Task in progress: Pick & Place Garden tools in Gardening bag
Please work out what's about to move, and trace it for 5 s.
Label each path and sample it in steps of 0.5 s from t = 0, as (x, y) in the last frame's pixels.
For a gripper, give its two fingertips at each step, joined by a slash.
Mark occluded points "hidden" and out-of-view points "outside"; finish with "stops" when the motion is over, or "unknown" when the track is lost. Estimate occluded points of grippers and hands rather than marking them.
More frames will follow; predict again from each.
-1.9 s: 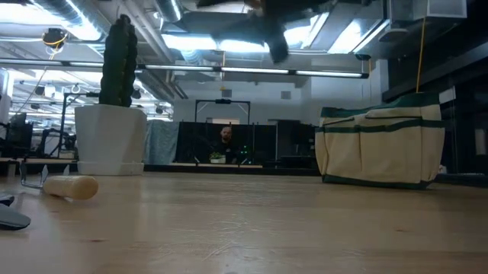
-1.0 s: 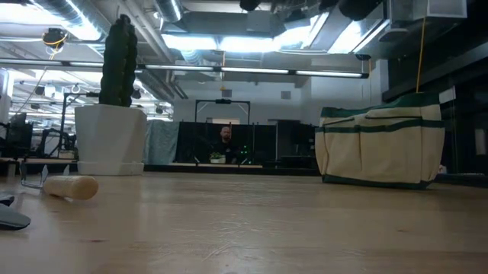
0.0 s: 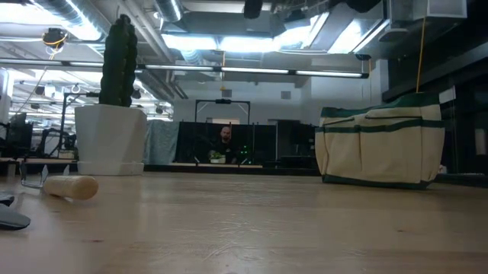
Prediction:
wooden-handled trowel: hidden (185, 16) (268, 65) (372, 62) (379, 67) (387, 72) (398, 86) (405, 94) (394, 81) (395, 88) (402, 96)
beige and green gardening bag: (380, 144) (380, 144) (380, 144) (380, 144) (378, 144) (377, 144) (384, 145) (390, 145) stops
robot's left gripper: outside outside outside (178, 7)/outside (183, 16)/outside stops
robot's right gripper: outside outside (269, 21)/(272, 30) (362, 28)/(366, 32) (374, 40)/(380, 41) (375, 42)/(380, 43) (371, 44)/(377, 45) (391, 66)/(397, 66) (379, 49)/(385, 50) (382, 53)/(386, 54) (385, 46)/(387, 47)

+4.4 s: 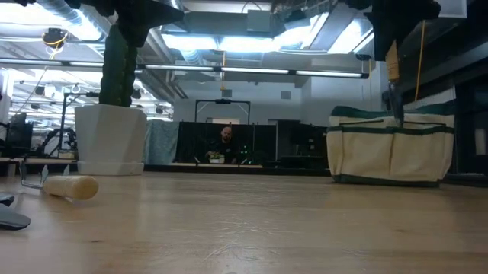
wooden-handled trowel: (394, 87) (400, 94) (407, 101) (414, 110) (422, 122) (421, 128) stops
robot's right gripper: (380, 54)/(384, 55) (384, 44)/(387, 45) (394, 62)/(397, 61) (400, 76)/(405, 75) (401, 82)/(416, 79) (379, 68)/(399, 71) (353, 20)/(361, 37) outside outside outside outside

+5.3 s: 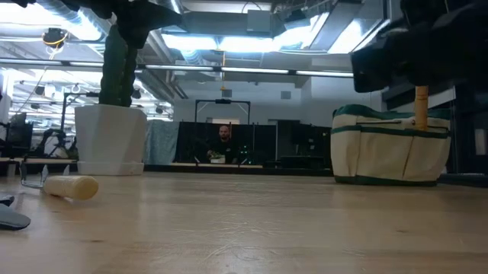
beige and green gardening bag: (390, 146) (390, 146) (390, 146) (390, 146) (390, 146) (390, 146) (390, 146) (390, 146) (390, 147) (387, 147) (367, 146)
robot's left gripper: (181, 18)/outside (186, 7)/outside (225, 20)/(219, 3) (255, 36)/(253, 26) (278, 64)/(278, 64) (319, 71)/(319, 77) (348, 91)/(348, 104) (348, 94)/(348, 106) (351, 102)/(350, 114) (346, 118)/(347, 127) (330, 126)/(330, 127)
robot's right gripper: (389, 35)/(352, 51) (406, 37)/(375, 46) (421, 41)/(387, 48) (414, 59)/(385, 65) (418, 69)/(388, 75) stops

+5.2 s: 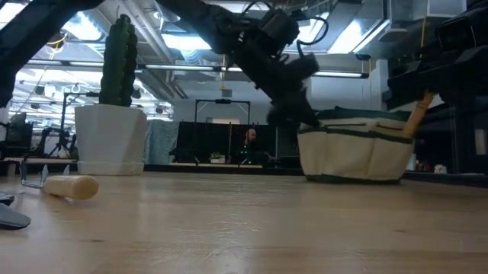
wooden-handled trowel: (409, 130) (374, 132) (346, 133) (331, 133) (327, 133) (323, 132) (323, 132) (323, 132) (323, 132) (320, 133) (317, 134)
beige and green gardening bag: (356, 145) (321, 144) (298, 145) (283, 145) (277, 144) (276, 143) stops
robot's left gripper: (316, 123)/(316, 123) (275, 137)/(275, 137) (256, 132)/(256, 132) (233, 122)/(233, 122) (239, 121)/(237, 122) (245, 110)/(240, 114) (281, 44)/(277, 44) (345, 60)/(346, 60) (355, 114)/(355, 114) (331, 108)/(331, 108) (332, 74)/(332, 74)

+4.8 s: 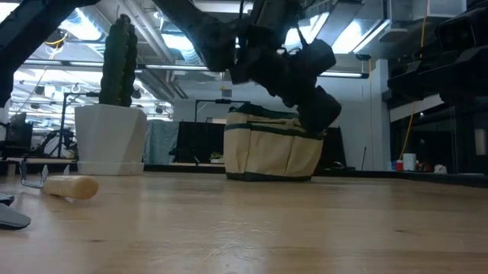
robot's left gripper: (327, 105)/(327, 105) (303, 48)/(303, 48) (222, 14)/(221, 14) (136, 28)/(129, 25) (97, 79)/(57, 62) (104, 135)/(48, 125) (93, 198)/(33, 203) (105, 186)/(52, 192) (71, 191)/(17, 198) (77, 173)/(13, 178) outside

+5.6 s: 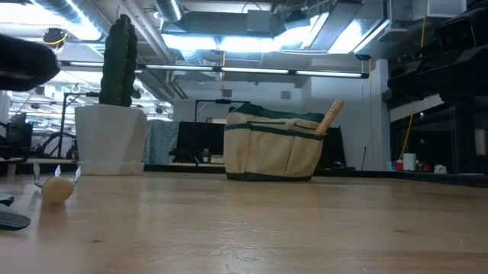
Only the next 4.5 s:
green-handled pruning shears: (8, 214) hidden hidden hidden (208, 141) (212, 158) (223, 170) (234, 182) (238, 187) (238, 187)
robot's left gripper: outside outside outside (121, 128)/(116, 129) (190, 139)/(186, 140) (209, 165)/(206, 166) (221, 164)/(213, 167) (220, 166)/(203, 169) (220, 139)/(214, 129) (217, 147)/(224, 143)

